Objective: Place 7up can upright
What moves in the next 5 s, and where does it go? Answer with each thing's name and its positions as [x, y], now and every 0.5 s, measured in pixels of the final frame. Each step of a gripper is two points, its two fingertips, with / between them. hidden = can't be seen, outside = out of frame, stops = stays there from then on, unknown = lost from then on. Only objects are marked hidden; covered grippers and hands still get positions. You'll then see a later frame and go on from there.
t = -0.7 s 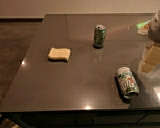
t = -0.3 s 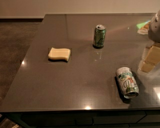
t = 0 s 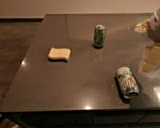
robot gripper: [136, 30]/[142, 73] [128, 32]/[145, 74] [120, 35]/[148, 75] [119, 44]/[156, 82] [116, 54]/[159, 85] [114, 65]/[159, 86] [112, 75]/[159, 87] [110, 81]/[156, 84] [108, 86]/[152, 82] [112, 86]/[145, 83] [116, 84]/[140, 83]

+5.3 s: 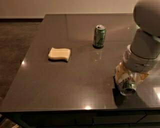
white and green 7up can: [126, 80] [116, 68] [106, 57] [103, 51] [105, 50] [109, 56] [105, 62] [100, 66] [96, 67] [94, 67] [94, 68]
robot gripper: [118, 83]/[137, 83] [107, 67]/[126, 73] [96, 51]/[115, 63] [94, 44]/[108, 58] [98, 40]/[109, 57] [104, 44]/[111, 61] [103, 48]/[109, 67] [100, 52]/[105, 72] [97, 53]/[101, 72] [96, 54]/[100, 72] [95, 54]/[99, 73]

